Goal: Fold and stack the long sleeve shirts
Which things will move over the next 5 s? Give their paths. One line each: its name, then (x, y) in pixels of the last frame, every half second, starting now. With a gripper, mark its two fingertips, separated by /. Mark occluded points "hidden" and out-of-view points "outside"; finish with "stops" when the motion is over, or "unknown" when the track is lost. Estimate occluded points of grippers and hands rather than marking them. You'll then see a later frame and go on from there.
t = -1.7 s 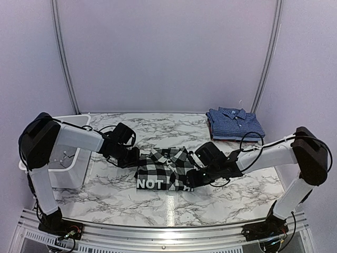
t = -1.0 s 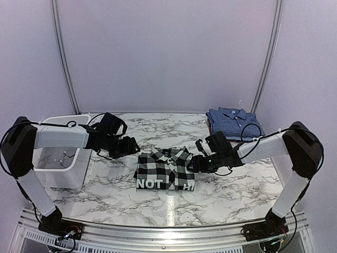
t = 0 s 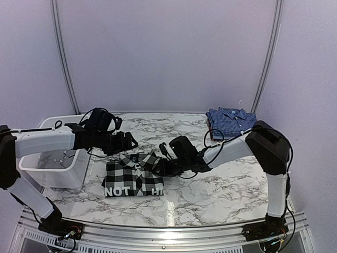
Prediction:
black and white plaid shirt: (134, 176) (126, 179) stops
stack of folded blue shirts: (235, 125) (235, 125) (235, 125) (235, 125) (235, 125) (235, 125) (232, 128) (213, 141) (207, 145) stops
robot's left gripper: (123, 149)/(137, 145) (123, 147)/(137, 143) (125, 143)/(139, 138) (126, 141)/(140, 137) (126, 141)/(140, 137) (125, 141)/(139, 136) (124, 141)/(138, 137) (120, 145)/(134, 141) (118, 146)/(132, 142) (113, 147)/(127, 142) (109, 149)/(124, 144)
robot's right gripper: (153, 172)/(158, 172) (148, 171)/(157, 171) (189, 143)/(200, 145) (208, 138)/(215, 140) (210, 137)/(216, 138) (214, 138)/(214, 138) (215, 145)/(215, 145) (186, 163)/(186, 163) (169, 167)/(178, 168) (148, 166)/(160, 165) (145, 171)/(155, 170)

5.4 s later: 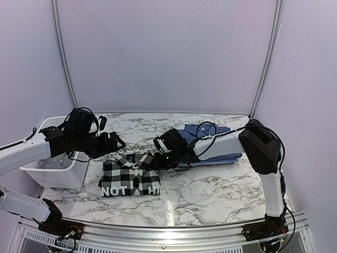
black and white plaid shirt: (131, 176) (141, 169) (141, 169) (141, 168) (141, 166) (141, 149) (164, 122) (199, 127) (206, 131) (208, 136) (208, 137)
robot's left gripper: (110, 151)/(125, 145) (103, 169)/(120, 164) (105, 177)/(121, 173) (114, 176)/(124, 174) (122, 170)/(122, 170) (126, 140)/(126, 140) (148, 119)/(148, 119) (182, 124)/(182, 124) (189, 133)/(189, 133) (186, 140)/(191, 138) (180, 132)/(189, 128)
robot's right gripper: (152, 165)/(155, 165) (157, 159)/(166, 159) (155, 165)/(165, 165) (155, 167)/(162, 166) (156, 164)/(156, 164) (151, 146)/(151, 146) (178, 118)/(178, 118) (211, 122)/(211, 122) (221, 125)/(221, 125) (223, 125)/(231, 125) (208, 135)/(220, 134)

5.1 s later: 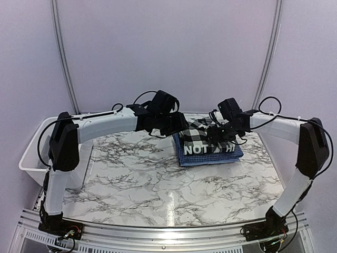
black and white plaid shirt: (207, 137) (207, 137) (207, 137) (207, 137) (207, 137) (205, 132) (198, 121) (191, 114) (189, 110) stops
stack of folded blue shirts: (207, 145) (207, 145) (207, 145) (207, 145) (207, 145) (204, 140) (197, 129) (192, 122) (190, 118) stops
robot's left gripper: (178, 129)/(188, 126) (166, 133)/(177, 129) (146, 130)/(156, 127) (140, 136)/(150, 132) (140, 135)/(150, 131) (138, 135)/(148, 131) (136, 134)/(146, 130) (134, 133)/(143, 128) (133, 132)/(143, 128) (133, 132)/(143, 128) (134, 127)/(145, 124)
robot's right gripper: (207, 139)/(220, 137) (205, 137)/(221, 135) (178, 169)/(196, 164) (187, 178)/(206, 176) (198, 171)/(217, 171) (196, 162)/(214, 161) (192, 150)/(209, 148) (186, 141)/(202, 140) (181, 135)/(197, 135) (181, 136)/(197, 135) (185, 125)/(203, 125)

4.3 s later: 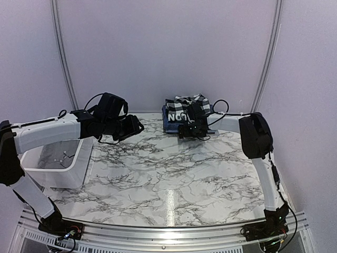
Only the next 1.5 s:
robot's left gripper: (133, 132)/(143, 128) (134, 129)/(144, 125) (129, 123)/(144, 119) (119, 126)/(137, 123)
robot's right gripper: (181, 135)/(197, 135) (184, 130)/(201, 130) (193, 122)/(212, 122) (219, 122)/(238, 124)

